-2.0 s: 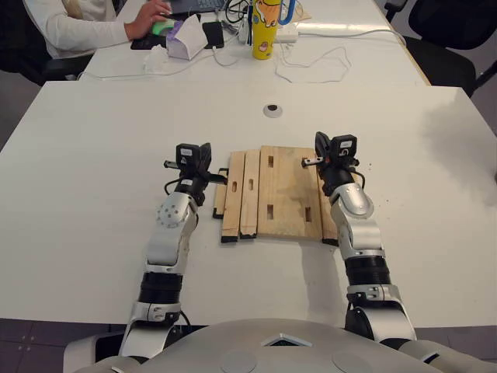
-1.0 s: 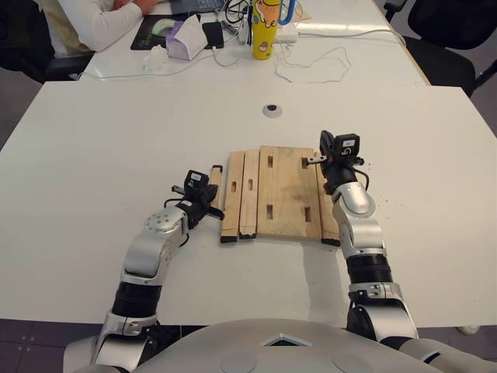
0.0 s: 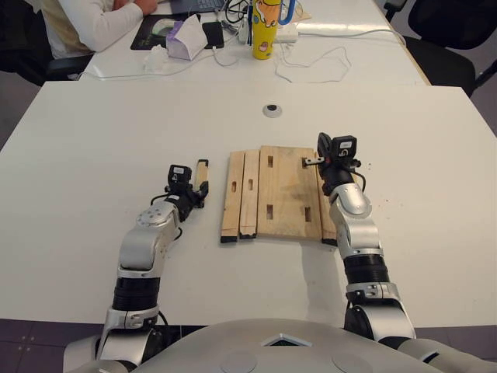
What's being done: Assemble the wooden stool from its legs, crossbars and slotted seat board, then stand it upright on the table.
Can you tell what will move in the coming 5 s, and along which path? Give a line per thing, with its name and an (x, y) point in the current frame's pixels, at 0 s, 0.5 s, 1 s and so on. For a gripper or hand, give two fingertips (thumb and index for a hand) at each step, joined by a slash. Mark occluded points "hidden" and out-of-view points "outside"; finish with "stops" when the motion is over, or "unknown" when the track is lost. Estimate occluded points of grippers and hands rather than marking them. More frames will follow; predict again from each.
short wooden crossbar with black ends: (200, 183) (206, 165) (213, 147) (224, 132) (247, 130) (252, 134) (276, 128) (327, 136) (352, 163) (353, 171) (345, 180)
left gripper: (189, 182)/(207, 182) (196, 166)/(212, 168) (202, 150)/(217, 154) (213, 136)/(228, 142) (236, 134)/(251, 142) (242, 136)/(256, 145) (233, 133)/(248, 141) (203, 132)/(212, 135) (190, 136)/(195, 135) (189, 136)/(194, 135) (194, 133)/(199, 133)
right gripper: (320, 133)/(325, 133) (299, 132)/(302, 131) (278, 132)/(279, 129) (262, 127)/(261, 123) (264, 113)/(264, 107) (266, 113)/(266, 107) (291, 107)/(291, 100) (341, 120)/(343, 112) (365, 151)/(369, 143) (364, 159)/(369, 150) (351, 172)/(362, 166)

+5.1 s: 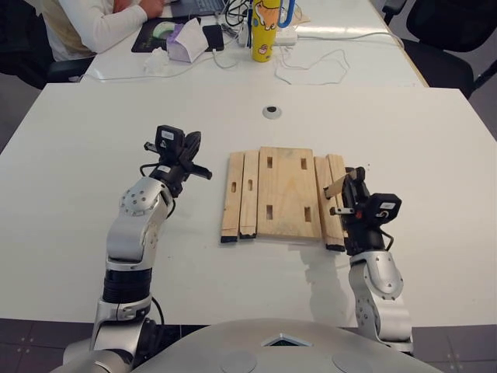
short wooden crossbar with black ends: (343, 183) (340, 172) (340, 170) (340, 170) (339, 165) (339, 167) (341, 168) (346, 171) (344, 174) (340, 159) (336, 145)
slotted wooden leg with black tip: (328, 203) (330, 194) (330, 193) (331, 193) (330, 193) (330, 193) (330, 193) (331, 193) (329, 190) (326, 178) (324, 165)
right gripper: (347, 176)/(360, 169) (333, 174)/(348, 173) (354, 118)/(371, 116) (377, 45)/(384, 43) (346, 102)/(353, 103) (344, 107)/(350, 108) (360, 93)/(367, 94) (408, 52)/(424, 51) (361, 148)/(386, 143) (355, 134)/(379, 130) (349, 121)/(371, 117)

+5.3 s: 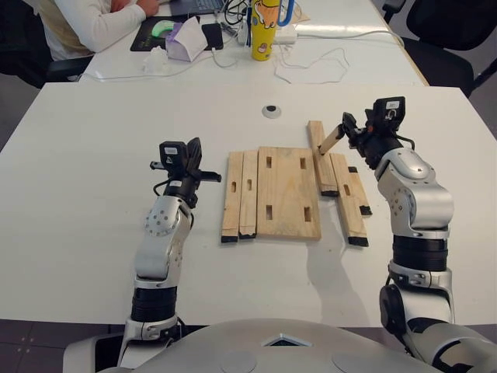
short wooden crossbar with black ends: (334, 137) (332, 136) (331, 136) (333, 136) (334, 135) (346, 146) (339, 141) (332, 135) (324, 127) (330, 106) (341, 113)
slotted wooden leg with black tip: (322, 158) (323, 155) (322, 155) (323, 155) (324, 155) (334, 171) (329, 164) (324, 157) (317, 150) (319, 128) (329, 136)
slotted wooden leg with black tip: (348, 199) (348, 199) (348, 199) (349, 199) (356, 196) (356, 196) (358, 196) stops
short wooden crossbar with black ends: (360, 191) (360, 191) (360, 191) hidden hidden (372, 192) stops
right gripper: (345, 113)/(367, 110) (363, 59)/(391, 56) (336, 131)/(357, 127) (335, 134)/(349, 130) (338, 133)/(347, 131) (349, 144)/(360, 139) (342, 139)/(352, 134) (335, 135)/(344, 128) (327, 127)/(336, 120) (332, 106)/(342, 99) (343, 113)/(353, 105)

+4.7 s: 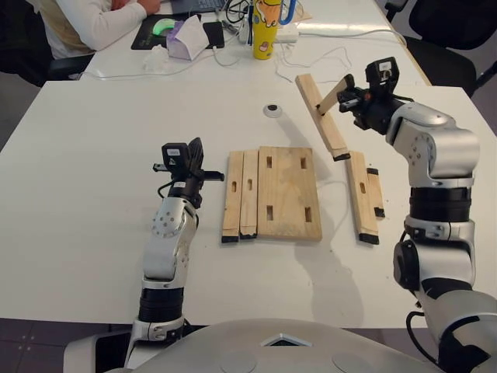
short wooden crossbar with black ends: (335, 95) (344, 125) (353, 155) (355, 134) (354, 137) (347, 138) (350, 138) (350, 140) (347, 141) (337, 135) (333, 135)
slotted wooden leg with black tip: (322, 117) (334, 150) (345, 183) (340, 163) (334, 169) (333, 169) (333, 169) (333, 167) (333, 166) (324, 160) (321, 158)
left gripper: (196, 138)/(200, 138) (181, 147)/(186, 146) (167, 156)/(172, 155) (167, 159)/(171, 158) (167, 160)/(171, 159) (168, 160)/(172, 158) (169, 159)/(174, 158) (170, 158)/(175, 157) (171, 157)/(175, 155) (171, 156)/(176, 154) (172, 150)/(177, 148)
right gripper: (338, 95)/(348, 88) (346, 124)/(356, 116) (355, 154)/(364, 145) (358, 131)/(367, 123) (357, 133)/(366, 125) (351, 134)/(360, 124) (354, 136)/(361, 125) (353, 137)/(359, 128) (349, 138)/(355, 131) (338, 135)/(342, 129) (336, 109)/(340, 105)

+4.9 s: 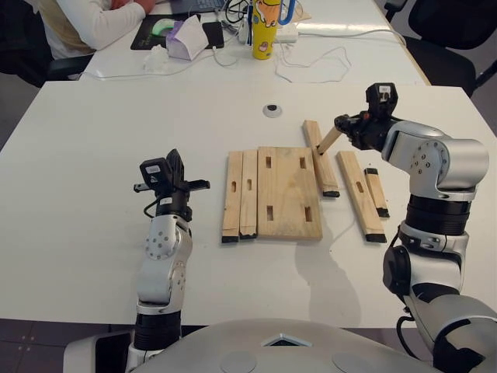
short wooden crossbar with black ends: (332, 135) (334, 134) (334, 134) (333, 134) (328, 125) stops
slotted wooden leg with black tip: (321, 158) (321, 158) (321, 158) (321, 158) (318, 149) stops
left gripper: (172, 150)/(176, 148) (174, 149)/(179, 148) (177, 150)/(182, 148) (181, 150)/(186, 148) (183, 145)/(188, 143) (185, 145)/(189, 144) (182, 148)/(187, 146) (183, 147)/(188, 145) (186, 145)/(190, 144) (188, 143)/(192, 142) (189, 141)/(193, 140)
right gripper: (335, 123)/(339, 117) (339, 56)/(346, 54) (351, 55)/(358, 53) (363, 54)/(370, 52) (334, 85)/(339, 83) (362, 20)/(369, 19) (346, 148)/(351, 145) (328, 170)/(333, 166) (322, 175)/(327, 170) (316, 177)/(331, 172) (317, 170)/(335, 167)

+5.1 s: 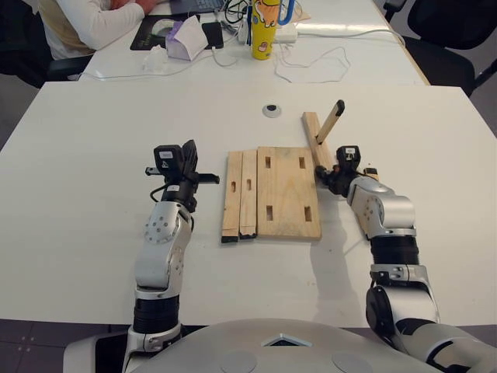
short wooden crossbar with black ends: (330, 122) (288, 79) (287, 99) (302, 133) (317, 119) (315, 75) (295, 78) (287, 93) (280, 109) (274, 115) (251, 128)
slotted wooden leg with black tip: (318, 148) (306, 107) (307, 130) (305, 160) (305, 145) (292, 104) (262, 101) (255, 114) (248, 128) (248, 134) (231, 152)
left gripper: (189, 141)/(193, 140) (186, 137)/(191, 136) (201, 147)/(207, 146) (205, 150)/(210, 148) (205, 150)/(211, 148) (209, 136)/(214, 133) (216, 114)/(218, 104) (215, 113)/(216, 100) (213, 113)/(215, 99) (213, 113)/(215, 104) (202, 131)/(203, 122)
right gripper: (317, 168)/(335, 166) (307, 112)/(325, 104) (311, 139)/(334, 130) (317, 182)/(338, 168) (319, 176)/(339, 162) (309, 144)/(332, 126) (290, 148)/(311, 125) (286, 158)/(305, 134) (283, 168)/(299, 143) (282, 171)/(297, 145) (284, 174)/(294, 151)
person's hand: (152, 4)/(158, 1) (162, 7)/(169, 2) (161, 8)/(167, 3) stops

